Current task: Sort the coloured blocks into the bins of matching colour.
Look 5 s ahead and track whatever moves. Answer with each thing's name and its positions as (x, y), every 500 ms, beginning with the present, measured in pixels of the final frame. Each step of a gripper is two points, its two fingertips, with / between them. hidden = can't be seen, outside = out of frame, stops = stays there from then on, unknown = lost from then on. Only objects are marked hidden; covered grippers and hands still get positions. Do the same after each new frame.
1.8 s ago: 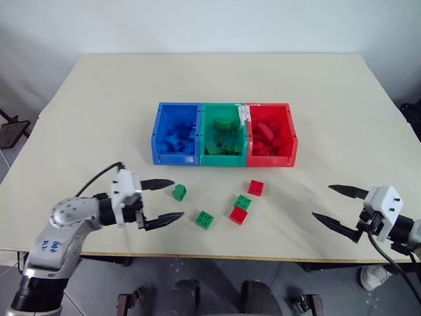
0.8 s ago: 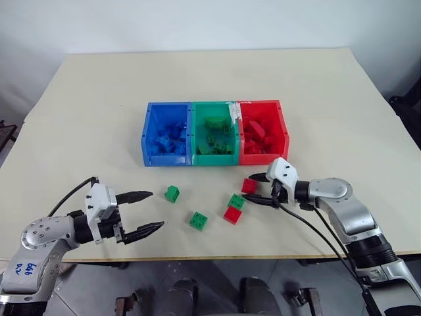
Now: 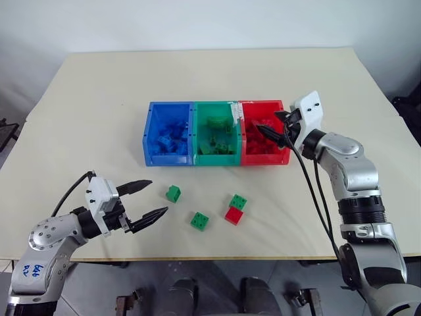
green studded block: (238, 202) (241, 203) (238, 201) (237, 201) (237, 201) (240, 195) (226, 152) (214, 137) (211, 145) stops
red square block: (234, 215) (237, 215) (234, 214) (232, 214) (225, 212) (220, 210) (219, 211) (221, 212) (220, 211) (220, 206) (223, 197)
left gripper: (153, 182)/(168, 207) (168, 182)/(176, 213) (162, 187)/(170, 217) (158, 192)/(167, 221) (156, 193)/(167, 223) (157, 191)/(168, 221) (147, 187)/(161, 214) (145, 183)/(161, 210) (159, 179)/(171, 208) (164, 179)/(174, 209) (160, 184)/(171, 215)
right gripper: (274, 113)/(256, 126) (312, 172)/(295, 199) (275, 187)/(263, 215) (256, 189)/(247, 216) (244, 186)/(235, 212) (242, 185)/(233, 203) (230, 146)/(221, 160) (240, 129)/(228, 151) (286, 165)/(275, 194) (291, 182)/(281, 209) (261, 182)/(252, 202)

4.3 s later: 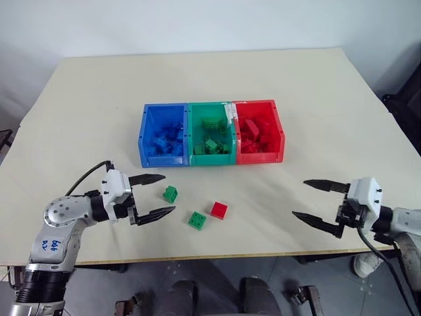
red square block: (262, 125) (263, 125) (265, 126) (264, 125) (265, 126) (266, 126) (271, 126) (271, 126) (270, 126) (269, 125) (266, 125)
red square block: (219, 210) (222, 201) (225, 192) (242, 158) (256, 152) (264, 148) (268, 149) (269, 149) (268, 148) (267, 148) (264, 147)
green studded block: (197, 221) (198, 221) (198, 221) (198, 221) (198, 221) (199, 221) (201, 220) (204, 210) (216, 159) (224, 122) (220, 137)
left gripper: (166, 176)/(176, 207) (161, 182)/(172, 212) (157, 188)/(169, 218) (150, 184)/(164, 212) (133, 188)/(146, 215) (133, 192)/(142, 220) (189, 197)/(187, 230) (211, 198)/(206, 226) (217, 150)/(222, 169) (212, 117)/(224, 131) (161, 144)/(167, 172)
right gripper: (303, 182)/(292, 212) (273, 182)/(263, 205) (243, 182)/(235, 198) (249, 161)/(241, 177) (264, 172)/(258, 199) (278, 187)/(274, 221) (284, 201)/(279, 237) (288, 200)/(278, 234) (296, 177)/(278, 205) (298, 161)/(275, 186) (275, 176)/(261, 208)

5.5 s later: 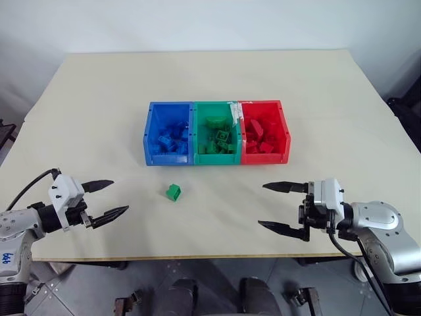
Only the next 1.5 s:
small green block: (173, 192) (171, 193) (177, 185) (186, 157)
left gripper: (114, 182)/(129, 206) (164, 181)/(179, 201) (173, 182)/(185, 190) (182, 158)/(192, 164)
right gripper: (262, 186)/(257, 222) (271, 190)/(265, 224) (274, 190)/(265, 224) (279, 180)/(265, 211)

